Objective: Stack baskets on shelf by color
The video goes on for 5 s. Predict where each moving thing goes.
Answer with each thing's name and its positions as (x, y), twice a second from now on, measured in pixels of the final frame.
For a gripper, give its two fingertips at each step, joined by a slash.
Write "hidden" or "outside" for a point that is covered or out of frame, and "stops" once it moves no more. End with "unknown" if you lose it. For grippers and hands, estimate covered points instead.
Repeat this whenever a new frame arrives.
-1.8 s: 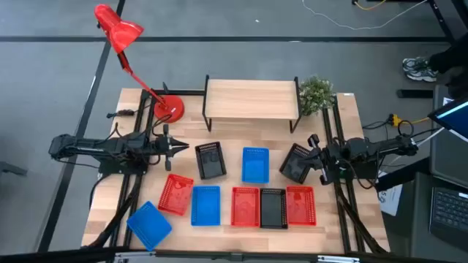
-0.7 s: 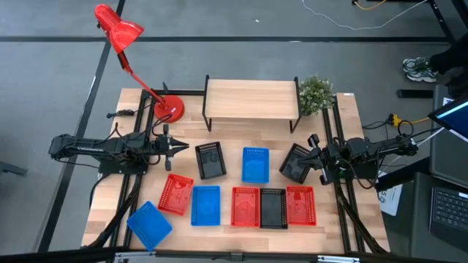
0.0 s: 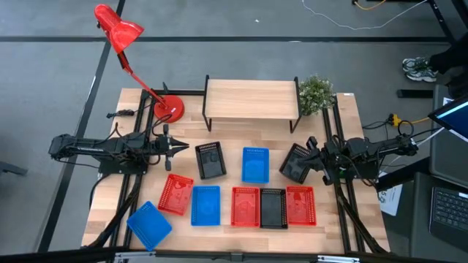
robot's left gripper: (189, 146)/(190, 147) (189, 146)/(190, 147) (189, 141)/(189, 143) (186, 137)/(186, 138) (186, 135)/(186, 136) (195, 135)/(195, 136) (208, 133)/(208, 135) (215, 133)/(216, 134) (216, 131)/(217, 136) (220, 138)/(221, 144) (227, 144)/(227, 150)
robot's right gripper: (299, 164)/(299, 164) (299, 164)/(299, 164) (309, 166)/(308, 165) (311, 156)/(311, 155) (295, 138)/(295, 137) (281, 137)/(281, 136) (278, 141)/(278, 140) (278, 144)/(278, 143) (277, 147)/(279, 139) stops

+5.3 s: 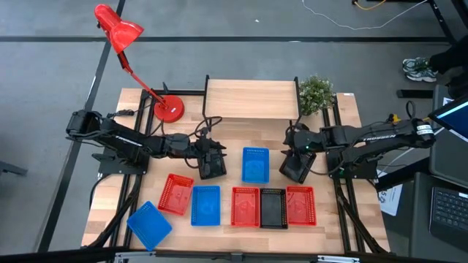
black plastic basket: (298, 163) (298, 163) (297, 162) (297, 162) (280, 152) (277, 105) (280, 92) (284, 95) stops
robot's right gripper: (281, 152)/(284, 145) (278, 175)/(279, 168) (284, 180)/(287, 172) (286, 176)/(288, 173) (271, 171)/(271, 171) (270, 122)/(270, 122) (277, 108)/(277, 108) (281, 112)/(281, 112) (282, 115)/(282, 111) (286, 114)/(287, 109) (298, 154)/(300, 150)

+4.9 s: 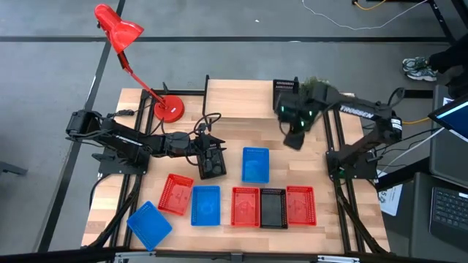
red plastic basket: (301, 205) (301, 203) (300, 190) (294, 167) (292, 158) (292, 159) (292, 159) (293, 159) (288, 146) (269, 110) (258, 89)
robot's right gripper: (293, 143)/(295, 139) (297, 200)/(298, 196) (290, 179)/(292, 174) (281, 156)/(283, 152) (291, 174)/(291, 169) (294, 175)/(294, 170) (295, 177)/(295, 172) (300, 178)/(300, 174) (289, 180)/(289, 180) (260, 154)/(260, 154) (246, 101)/(246, 101)

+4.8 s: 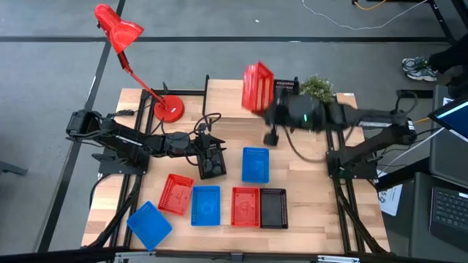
red plastic basket: (258, 88) (257, 91) (256, 93) (254, 95) stops
robot's right gripper: (252, 111)/(252, 111) (245, 108)/(245, 108) (249, 113)/(249, 113) (256, 115)/(256, 115) (256, 116)/(256, 116) (256, 115)/(256, 115) (258, 115)/(258, 115) (258, 116)/(258, 113) (257, 115)/(258, 111) (257, 115)/(258, 112) (262, 151)/(262, 148)

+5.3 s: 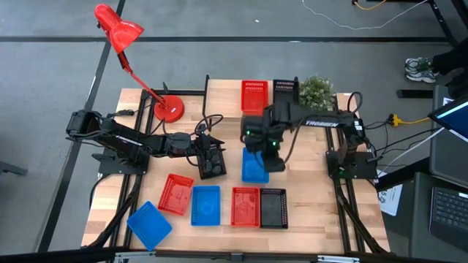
robot's left gripper: (225, 143)/(226, 149) (225, 144)/(226, 150) (225, 144)/(226, 149) (225, 144)/(226, 149) (225, 144)/(226, 149) (225, 145)/(226, 150) (222, 155)/(222, 161) (223, 168)/(223, 176) (212, 201)/(211, 210) (214, 215)/(213, 224) (209, 220)/(209, 228)
robot's right gripper: (266, 165)/(265, 161) (275, 170)/(274, 166) (301, 177)/(301, 174) (325, 177)/(325, 174) (307, 178)/(308, 174) (299, 167)/(302, 158) (294, 166)/(297, 156) stops

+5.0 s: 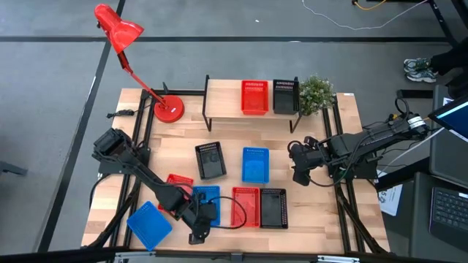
blue plastic basket: (205, 205) (207, 206) (213, 208) (215, 168) (213, 101) (213, 82) (217, 88) (222, 94) stops
robot's left gripper: (209, 219)/(209, 228) (207, 220)/(208, 228) (211, 233)/(211, 233) (225, 190)/(225, 190) (217, 109)/(217, 109) (222, 102)/(222, 102) (225, 109)/(225, 109) (225, 110)/(225, 110) (227, 114)/(227, 116) (225, 106)/(225, 111) (224, 105)/(224, 109)

